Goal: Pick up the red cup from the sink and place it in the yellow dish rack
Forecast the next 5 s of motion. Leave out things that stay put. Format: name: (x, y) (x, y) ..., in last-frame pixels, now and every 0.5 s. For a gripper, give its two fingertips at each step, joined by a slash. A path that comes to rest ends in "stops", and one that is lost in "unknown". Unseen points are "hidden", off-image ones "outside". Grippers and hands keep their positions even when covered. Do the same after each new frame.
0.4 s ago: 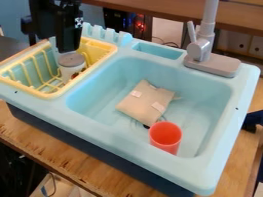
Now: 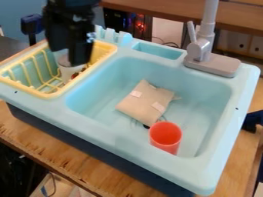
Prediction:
red plastic cup: (165, 142) (165, 142) (165, 142) (165, 142) (163, 142) (160, 140) (167, 128) (146, 54) (116, 20) (99, 21) (93, 28)
black robot gripper: (57, 50)/(79, 65) (81, 69)/(105, 85) (106, 88)/(132, 106) (131, 108)/(158, 127) (138, 116)/(161, 133) (139, 126)/(155, 137) (147, 117)/(159, 123) (125, 40)/(135, 44) (98, 9)/(107, 9) (84, 13)/(92, 11) (78, 20)/(87, 19)

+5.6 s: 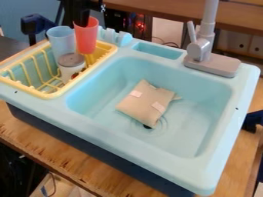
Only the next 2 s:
red plastic cup: (86, 35) (88, 41) (92, 47) (90, 53) (89, 56)
black robot gripper: (72, 26)/(81, 26) (73, 34)/(82, 32) (77, 41)/(86, 39) (76, 42)/(87, 42) (75, 26)/(97, 31)

